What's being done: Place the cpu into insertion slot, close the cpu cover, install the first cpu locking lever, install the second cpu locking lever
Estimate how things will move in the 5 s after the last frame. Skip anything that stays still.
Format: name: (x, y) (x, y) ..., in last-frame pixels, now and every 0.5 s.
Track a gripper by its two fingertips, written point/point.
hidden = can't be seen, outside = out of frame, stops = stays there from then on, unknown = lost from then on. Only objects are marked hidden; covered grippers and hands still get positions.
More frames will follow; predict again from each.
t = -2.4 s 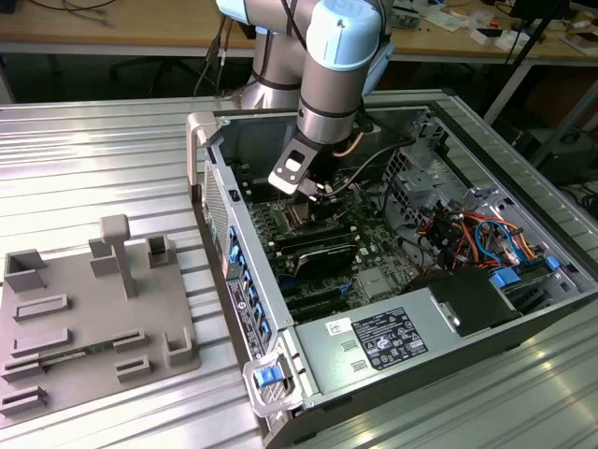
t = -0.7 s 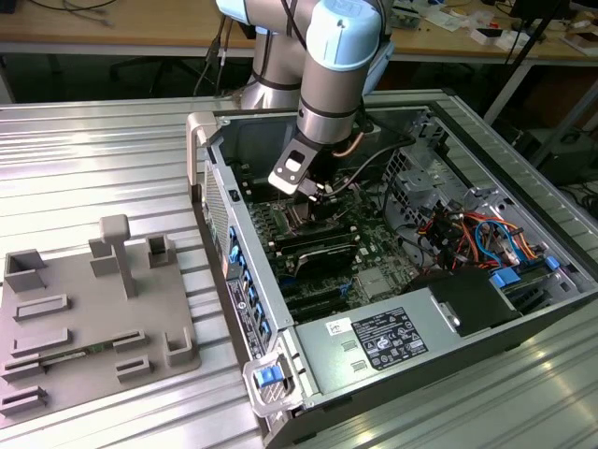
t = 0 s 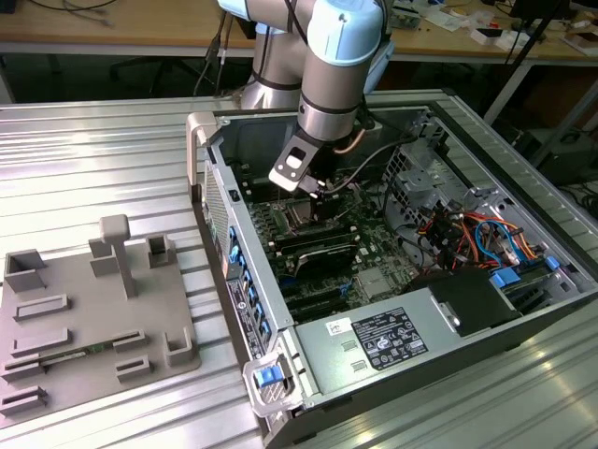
gripper: (318, 219)/(303, 193) (317, 216)/(305, 196) (314, 212)/(307, 200) (314, 211)/(308, 202) (313, 212)/(308, 203) (313, 212)/(308, 203) (313, 212)/(308, 203) (313, 212)/(308, 203) (314, 209)/(308, 200) (315, 205)/(310, 197) (312, 201)/(312, 201)

